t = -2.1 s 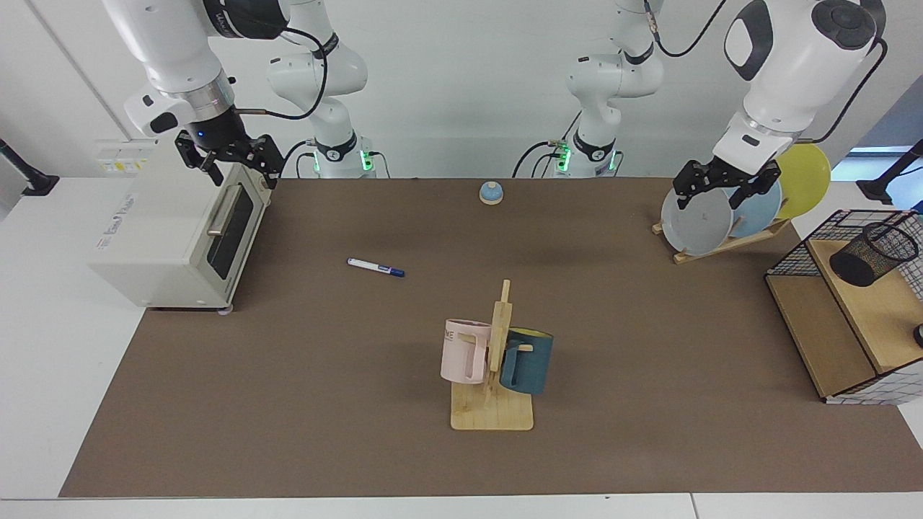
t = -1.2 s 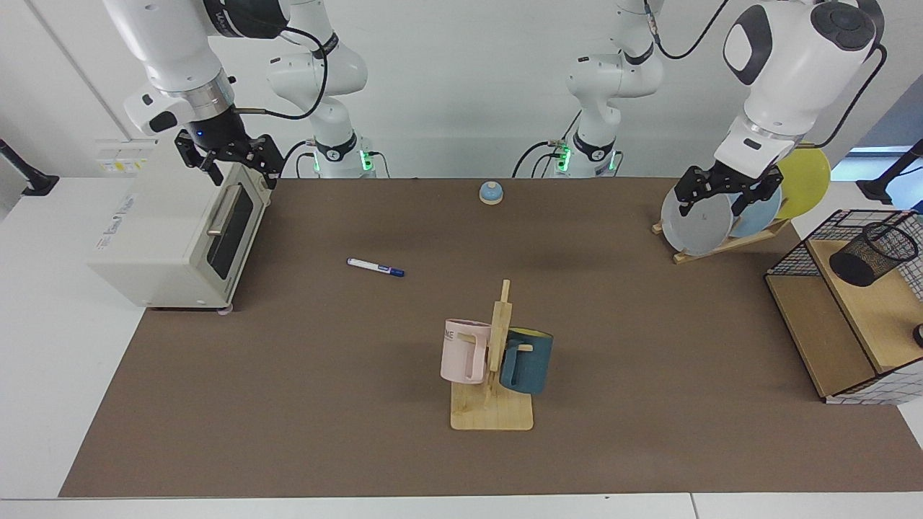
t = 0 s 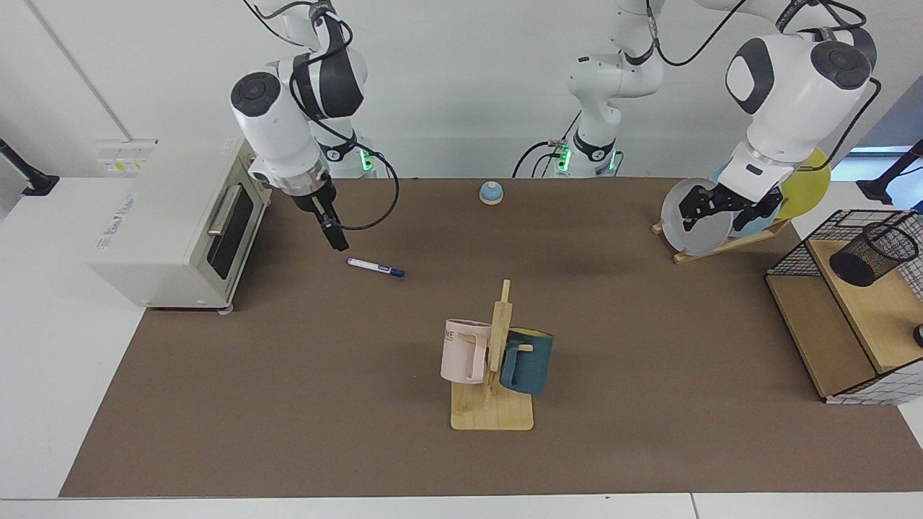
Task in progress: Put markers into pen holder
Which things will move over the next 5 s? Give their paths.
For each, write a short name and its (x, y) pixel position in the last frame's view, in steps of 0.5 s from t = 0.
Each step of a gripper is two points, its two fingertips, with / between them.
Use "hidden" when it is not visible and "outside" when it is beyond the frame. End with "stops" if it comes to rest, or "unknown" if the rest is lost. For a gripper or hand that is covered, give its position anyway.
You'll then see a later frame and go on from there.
white marker with blue cap: (375, 267) (375, 267) (375, 267) (375, 267) (375, 267) (378, 267) (409, 246) (462, 217) (529, 192) (567, 194) (581, 198)
robot's left gripper: (688, 229)/(735, 228) (679, 234)/(724, 234) (678, 234)/(724, 234) (678, 234)/(723, 234) (677, 234)/(722, 234) (677, 234)/(722, 234) (675, 232)/(721, 237) (670, 226)/(715, 245) (673, 223)/(712, 256) (638, 193)/(649, 227) (606, 185)/(600, 217)
robot's right gripper: (331, 217)/(344, 248) (348, 231)/(346, 265) (363, 244)/(360, 276) (360, 248)/(357, 280) (358, 252)/(356, 278) (358, 263)/(358, 270) (373, 253)/(373, 259) (431, 224)/(433, 230) (505, 198)/(506, 203) (540, 205)/(539, 211) (553, 203)/(552, 208)

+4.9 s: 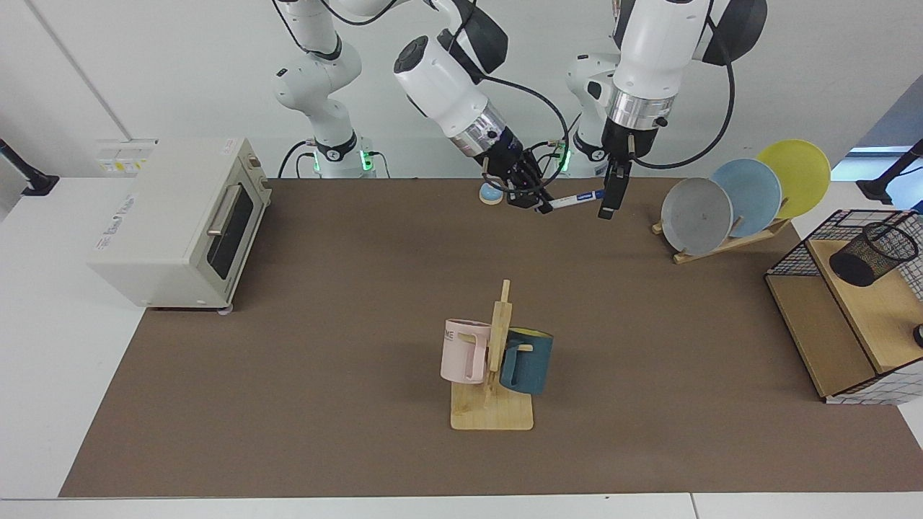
white marker with blue cap: (580, 199) (585, 197) (593, 200) (658, 210) (767, 208) (852, 202) (894, 220) (902, 228) (900, 228) (895, 225) (887, 238)
robot's left gripper: (609, 185)/(604, 217) (596, 198)/(592, 211) (600, 202)/(598, 208) (672, 210)/(673, 216) (794, 198)/(798, 205) (884, 186)/(890, 192) outside outside outside outside (908, 181)/outside
robot's right gripper: (549, 205)/(548, 211) (553, 203)/(552, 208) (554, 201)/(554, 209) (472, 186)/(489, 212) (328, 173)/(362, 190) (240, 161)/(285, 167) (198, 145)/(252, 147) (212, 165)/(264, 164) stops

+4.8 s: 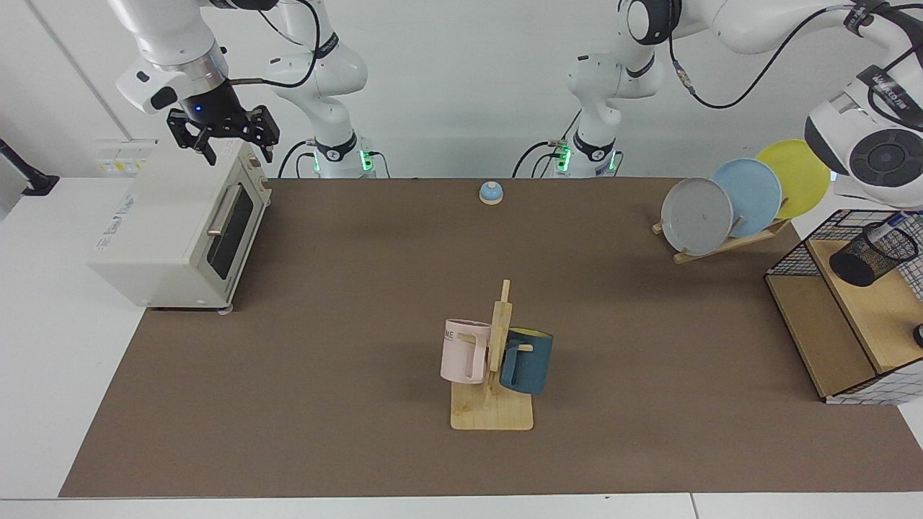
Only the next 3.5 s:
white marker with blue cap: (888, 228) (884, 256) stops
robot's left gripper: outside (826, 190)/(865, 228) (711, 237)/(759, 257) (694, 261)/(743, 271) (689, 248)/(739, 258) (677, 215)/(728, 219) stops

